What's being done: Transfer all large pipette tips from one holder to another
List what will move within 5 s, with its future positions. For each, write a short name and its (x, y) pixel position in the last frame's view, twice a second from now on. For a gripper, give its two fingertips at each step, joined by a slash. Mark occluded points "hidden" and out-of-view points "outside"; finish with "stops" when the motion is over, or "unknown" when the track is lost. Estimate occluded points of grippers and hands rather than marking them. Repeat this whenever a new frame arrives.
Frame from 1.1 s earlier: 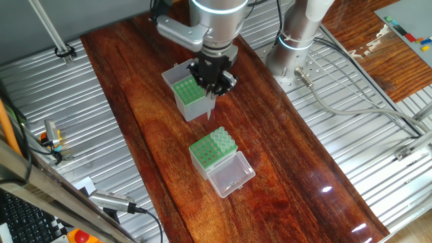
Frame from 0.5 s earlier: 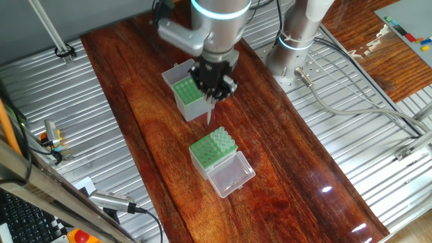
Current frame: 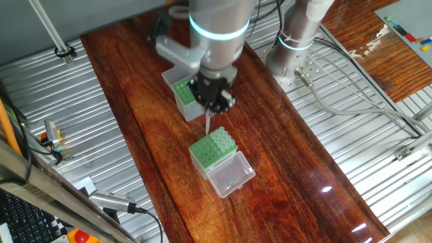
clear large pipette tip: (208, 121) (209, 127) (211, 127) (209, 135) (208, 147) stops
gripper: (211, 113)/(208, 111) (212, 117)/(209, 116) (213, 118)/(210, 116) (213, 122)/(210, 121) (215, 125)/(208, 120) (212, 109)/(203, 104) (208, 101)/(206, 100) (207, 99)/(207, 99) (178, 88)/(178, 88) (181, 89)/(175, 87) (169, 85)/(164, 82)

